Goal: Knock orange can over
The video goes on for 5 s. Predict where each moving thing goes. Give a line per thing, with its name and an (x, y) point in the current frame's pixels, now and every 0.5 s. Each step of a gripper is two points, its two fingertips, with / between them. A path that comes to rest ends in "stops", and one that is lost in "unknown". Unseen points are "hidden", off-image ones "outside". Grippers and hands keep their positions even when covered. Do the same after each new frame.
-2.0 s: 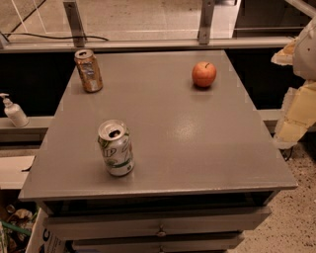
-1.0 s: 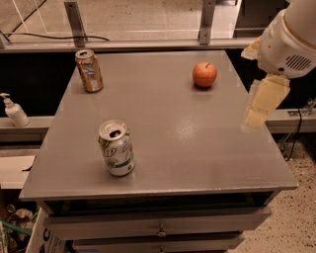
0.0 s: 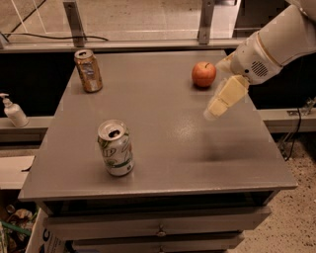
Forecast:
robot gripper: (208, 116)/(217, 65) (198, 119)/(209, 77) (194, 120)/(206, 81) (166, 113)/(180, 75) (134, 104)/(149, 67) (119, 101)/(137, 68) (105, 97)/(125, 69) (99, 98)/(123, 70) (93, 92)/(121, 65) (85, 84)/(115, 59) (76, 81)/(102, 59)

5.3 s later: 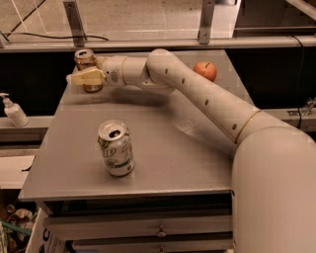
orange can: (89, 71) (91, 73) (97, 69) (103, 63) (111, 59) (128, 72) (149, 84) (159, 89) (165, 91) (165, 93) (161, 97)
robot gripper: (69, 79)/(93, 58) (78, 78)/(92, 64) (85, 74)/(96, 62) (91, 68)/(102, 56) (98, 66)/(108, 53) (117, 79)/(124, 65) (138, 92)/(143, 78) (149, 97)/(154, 84) (157, 99)/(160, 86) (157, 102)/(160, 89) (155, 107)/(157, 93)

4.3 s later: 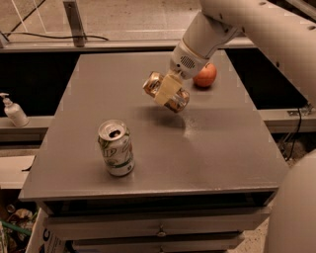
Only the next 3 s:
orange can: (166, 92) (163, 96) stops
robot gripper: (158, 101)/(161, 87) (155, 106)/(158, 92) (155, 110)/(159, 91) (155, 114)/(162, 89) (156, 119)/(164, 86) (160, 120)/(170, 88) (164, 121)/(177, 89)

